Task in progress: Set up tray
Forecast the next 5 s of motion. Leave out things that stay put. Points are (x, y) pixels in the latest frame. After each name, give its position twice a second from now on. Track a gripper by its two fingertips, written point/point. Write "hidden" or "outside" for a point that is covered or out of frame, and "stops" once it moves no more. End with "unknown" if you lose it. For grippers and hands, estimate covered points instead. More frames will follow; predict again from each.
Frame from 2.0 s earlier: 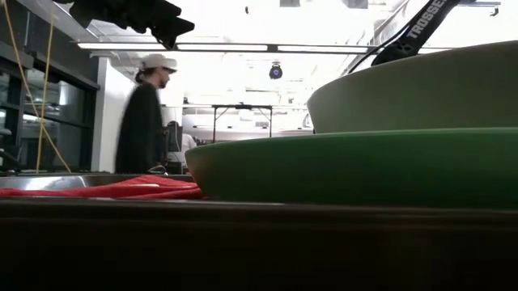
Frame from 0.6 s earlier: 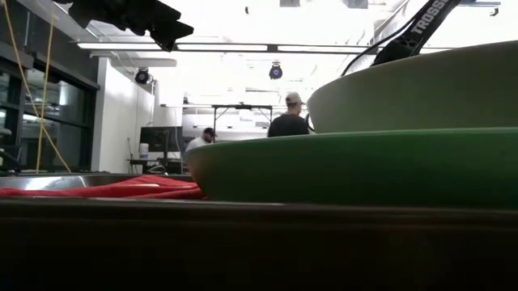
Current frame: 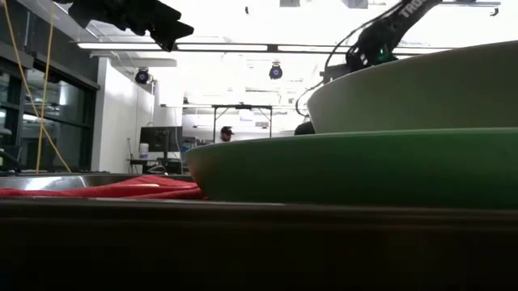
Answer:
fork with pale handle: hidden hidden hidden hidden hidden hidden (92, 83) (101, 113) (91, 142) (90, 156) (90, 163)
robot's left gripper: (192, 31)/(178, 16) (192, 32)/(179, 17) (192, 32)/(179, 17) (199, 25)/(190, 7) (203, 24)/(197, 8) (195, 26)/(196, 19) (186, 36)/(189, 32) (184, 44)/(185, 40) (183, 46)/(185, 41) stops
robot's right gripper: (371, 165)/(371, 165) (387, 108)/(387, 108) (373, 15)/(373, 15) outside outside outside (137, 80)/(137, 80) (135, 99)/(135, 99) (130, 128)/(130, 128) (125, 141)/(125, 141) (134, 146)/(134, 146)

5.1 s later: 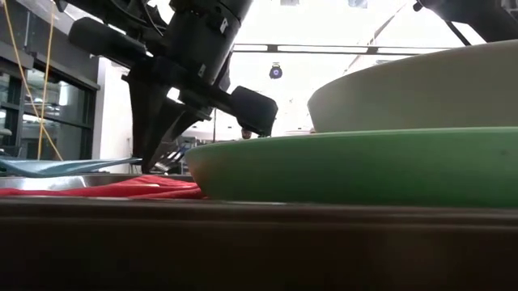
fork with pale handle: (91, 165) (94, 176) (97, 187) stops
robot's left gripper: (182, 49)/(184, 43) (182, 48)/(184, 41) (183, 48)/(184, 41) (182, 49)/(183, 42) (182, 49)/(182, 43) (182, 49)/(182, 42) (182, 49)/(182, 42) (184, 46)/(182, 37) (185, 40)/(180, 30) (174, 47)/(179, 42) (153, 28)/(157, 20)
robot's right gripper: (131, 146)/(131, 146) (121, 161)/(121, 161) (136, 170)/(136, 170) (118, 162)/(118, 162) (128, 168)/(128, 168) (118, 163)/(139, 173) (106, 146)/(132, 160) (140, 113)/(164, 125) (199, 72)/(211, 80) (255, 112)/(258, 116) (234, 151)/(236, 154)

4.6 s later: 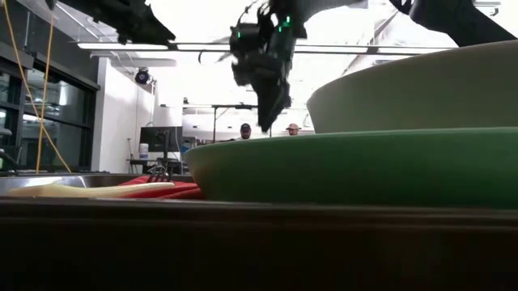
robot's left gripper: (168, 44)/(174, 38) (152, 25)/(156, 16) (152, 31)/(154, 22) (125, 81)/(136, 70) (133, 99)/(145, 89) (169, 133)/(183, 118) (214, 110)/(215, 103) (203, 141)/(184, 138) (218, 172)/(199, 172) (219, 185)/(202, 188) (213, 190)/(199, 191)
robot's right gripper: (256, 122)/(259, 126) (224, 149)/(227, 151) (205, 142)/(211, 148) (238, 132)/(245, 136) (304, 78)/(306, 80) (343, 67)/(343, 67) (348, 69)/(348, 69) stops

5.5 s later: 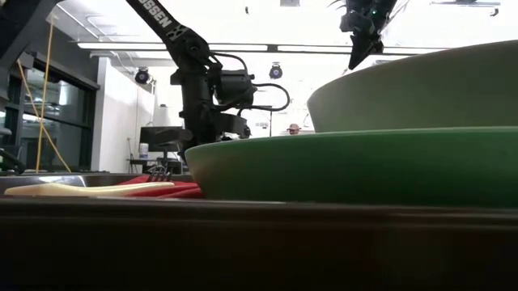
spoon with blue handle: hidden hidden hidden (190, 137) (160, 110) (112, 80) (88, 78) (89, 114) (90, 150) (94, 172) (107, 174)
robot's left gripper: (205, 198)/(199, 198) (203, 198)/(203, 198) (209, 166)/(209, 166) (190, 135)/(189, 135) (169, 120)/(169, 120) (133, 96)/(132, 96) (77, 114)/(76, 114) (81, 163)/(80, 163) (79, 182)/(78, 181) (77, 192)/(76, 192) (84, 196)/(83, 196)
robot's right gripper: (347, 68)/(347, 68) (347, 68)/(347, 68) (349, 69)/(349, 69) (349, 69)/(349, 69) (348, 68)/(348, 68) (342, 65)/(342, 65) (336, 61)/(336, 61) stops

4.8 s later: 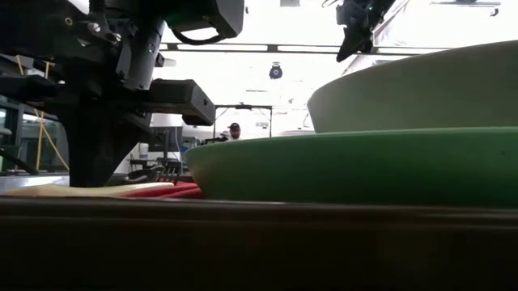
fork with pale handle: (96, 186) (107, 187) (135, 186) (138, 186) (145, 186) stops
spoon with blue handle: (99, 173) (119, 175) (138, 178) (147, 180) (164, 181) stops
red cloth napkin: (113, 190) (122, 191) (144, 190) (146, 190) stops
robot's left gripper: (80, 196)/(79, 196) (116, 196)/(115, 196) (124, 197)/(107, 195) (153, 186)/(134, 186) (158, 163)/(140, 162) (172, 157)/(162, 157) (177, 141)/(177, 141) (162, 138)/(164, 139) (141, 96)/(143, 97) (112, 55)/(113, 55) (106, 87)/(104, 86)
robot's right gripper: (335, 60)/(335, 60) (335, 60)/(335, 60) (335, 60)/(335, 60) (335, 60)/(335, 60) (335, 60)/(335, 60) (334, 60)/(334, 60) (334, 59)/(334, 59) (329, 52)/(329, 52) outside outside outside

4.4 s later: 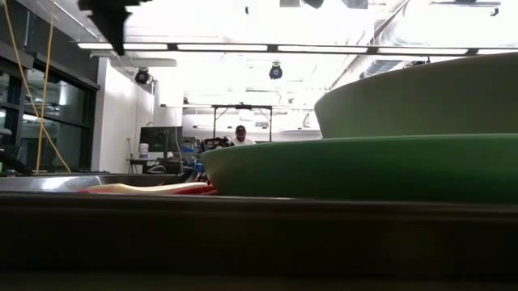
robot's left gripper: (120, 55)/(122, 55) (104, 78)/(104, 78) (86, 107)/(86, 107) (83, 114)/(82, 114) (124, 144)/(122, 144) (151, 163)/(141, 165) (162, 171)/(148, 176) (170, 169)/(155, 172) (173, 167)/(160, 165) (170, 182)/(158, 177) (177, 178)/(165, 172)
robot's right gripper: outside outside (279, 23)/(279, 23) (342, 82)/(342, 82) (347, 79)/(347, 79) (349, 74)/(349, 74) (348, 74)/(348, 74) stops

